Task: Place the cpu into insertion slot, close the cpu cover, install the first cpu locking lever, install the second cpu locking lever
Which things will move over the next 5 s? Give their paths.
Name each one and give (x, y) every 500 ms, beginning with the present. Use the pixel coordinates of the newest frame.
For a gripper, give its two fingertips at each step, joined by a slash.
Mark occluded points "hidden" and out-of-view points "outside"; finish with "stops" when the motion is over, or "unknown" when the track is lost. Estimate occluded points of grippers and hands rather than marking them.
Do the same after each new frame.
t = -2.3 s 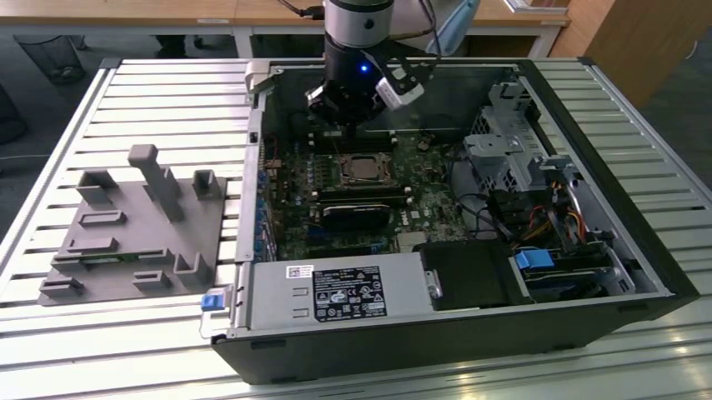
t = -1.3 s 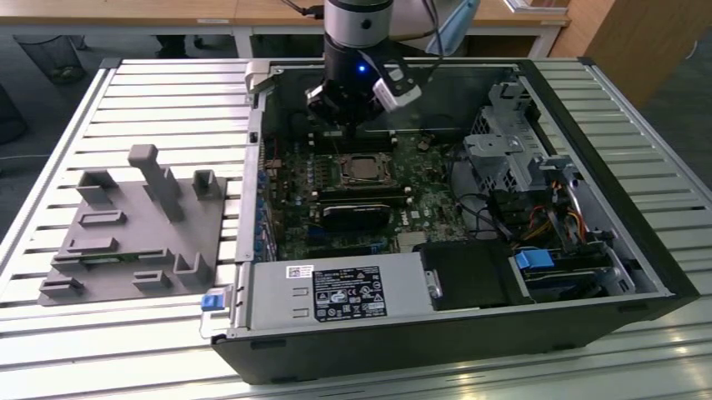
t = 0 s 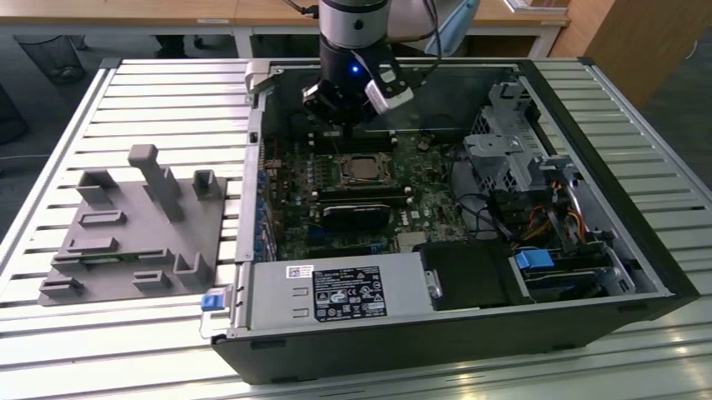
gripper: (350, 160)/(349, 161) (348, 161)/(347, 161) (343, 162)/(342, 162) (339, 162)/(338, 162) (338, 162)/(337, 162) (337, 162)/(336, 162) (334, 162)/(333, 162) stops

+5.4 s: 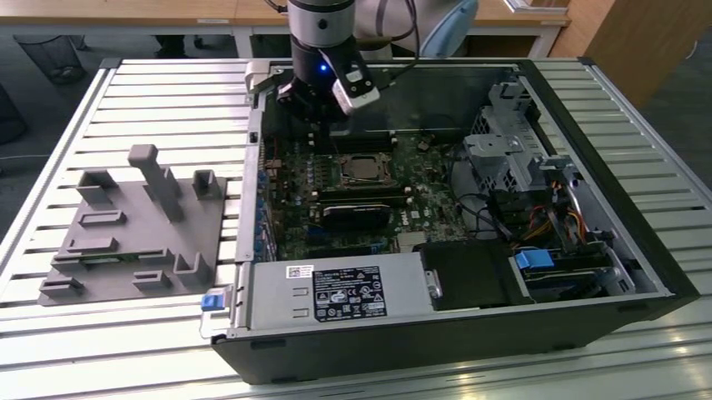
metal CPU locking lever: (335, 143) (335, 143) (335, 143) (335, 143) (335, 143) (335, 143) (336, 142) (337, 142) (340, 140) (346, 141) (353, 143)
gripper: (328, 160)/(327, 160) (328, 160)/(326, 160) (327, 160)/(326, 160) (325, 160)/(324, 160) (325, 157)/(324, 157) (325, 156)/(324, 156) (328, 155)/(327, 155) (334, 154)/(333, 154) (338, 154)/(337, 154) (342, 154)/(341, 154) (350, 154)/(349, 154)

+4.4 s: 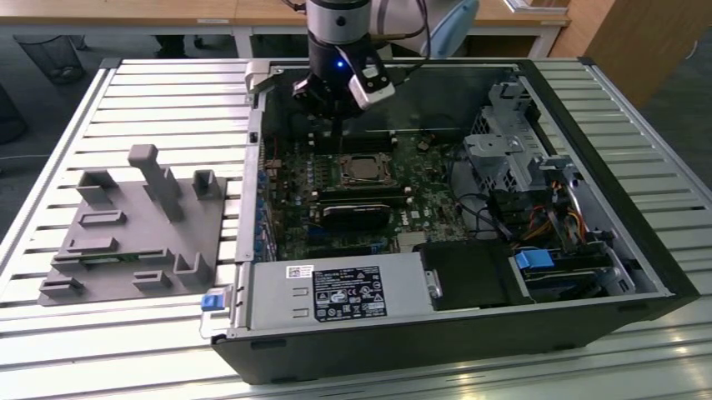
gripper: (341, 154)/(340, 154) (349, 154)/(348, 154) (353, 153)/(352, 153) (353, 150)/(352, 151) (355, 152)/(354, 152) (357, 153)/(356, 153) stops

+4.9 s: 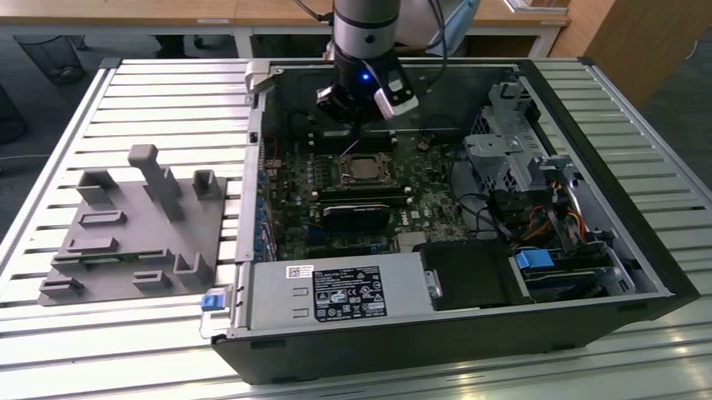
gripper: (360, 155)/(359, 155) (362, 155)/(361, 155) (365, 156)/(364, 156) (367, 157)/(365, 157) (368, 158)/(367, 158) (371, 158)/(370, 158) (373, 158)/(371, 158) (374, 159)/(373, 159) stops

